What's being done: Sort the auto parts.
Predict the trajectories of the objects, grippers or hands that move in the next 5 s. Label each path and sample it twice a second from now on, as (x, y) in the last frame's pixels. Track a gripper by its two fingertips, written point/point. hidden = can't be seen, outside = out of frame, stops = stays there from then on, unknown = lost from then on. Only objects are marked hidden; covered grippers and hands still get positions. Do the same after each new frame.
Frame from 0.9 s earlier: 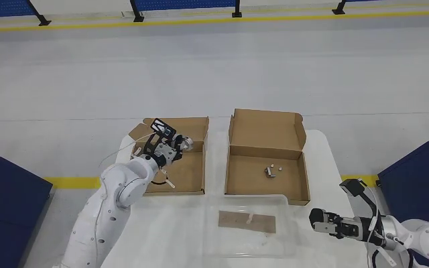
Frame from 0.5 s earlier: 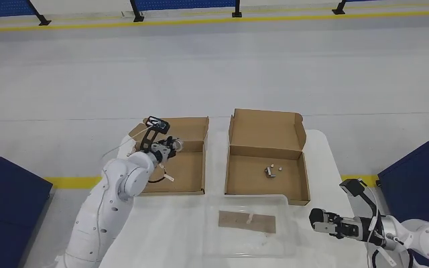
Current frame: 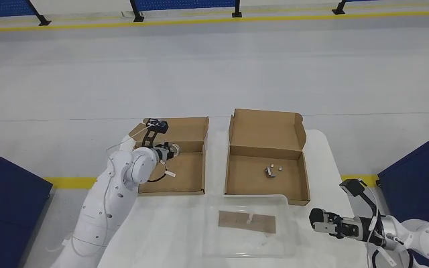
white ring: (174, 150) (172, 161) (174, 164) (174, 165) (175, 167) (177, 172) stops
robot's left gripper: (170, 148)/(172, 148) (168, 160)/(170, 161) (169, 164)/(170, 164) (172, 166)/(173, 165) (172, 168)/(173, 168) (173, 171)/(175, 171) (172, 172)/(177, 172) (164, 171)/(179, 169) (160, 159)/(191, 157) (173, 160)/(199, 162) (174, 161)/(199, 162)

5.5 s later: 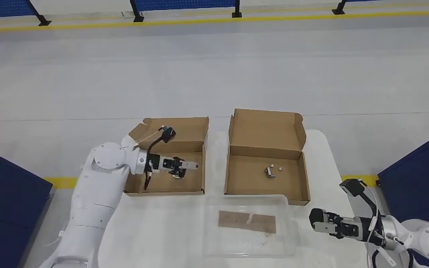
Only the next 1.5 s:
robot's left gripper: (188, 169)/(198, 165) (186, 180)/(188, 178) stops

